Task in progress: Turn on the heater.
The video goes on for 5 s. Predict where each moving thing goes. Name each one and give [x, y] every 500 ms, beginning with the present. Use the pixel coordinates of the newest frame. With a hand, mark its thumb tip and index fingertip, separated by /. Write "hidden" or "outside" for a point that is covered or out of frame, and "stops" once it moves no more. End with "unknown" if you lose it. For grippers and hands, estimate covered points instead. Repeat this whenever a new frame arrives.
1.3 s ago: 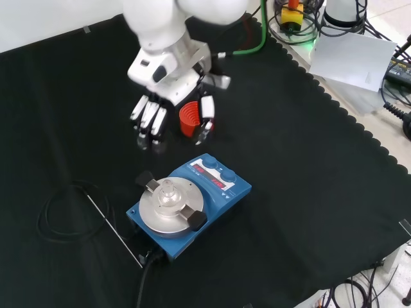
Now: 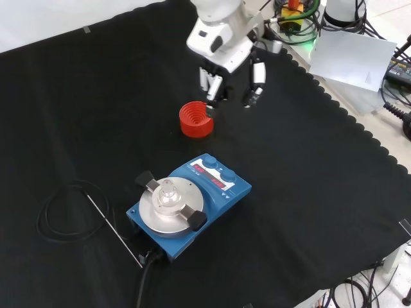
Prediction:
white and black five-fingered robot hand: [246, 105]/[210, 114] [275, 106]/[255, 121] [268, 117]/[245, 135] [262, 124]/[237, 146] [259, 128]/[232, 153] [256, 132]/[229, 158] [253, 137]/[226, 163] [252, 140]/[225, 168] [252, 141]/[226, 170] stops

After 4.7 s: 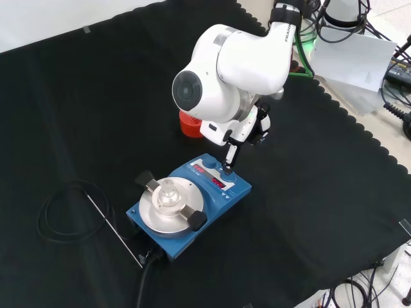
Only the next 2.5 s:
white and black five-fingered robot hand: [252, 142]/[227, 172] [251, 144]/[227, 173] [252, 144]/[228, 173] [253, 144]/[228, 174] [253, 142]/[229, 171] [252, 136]/[229, 162]

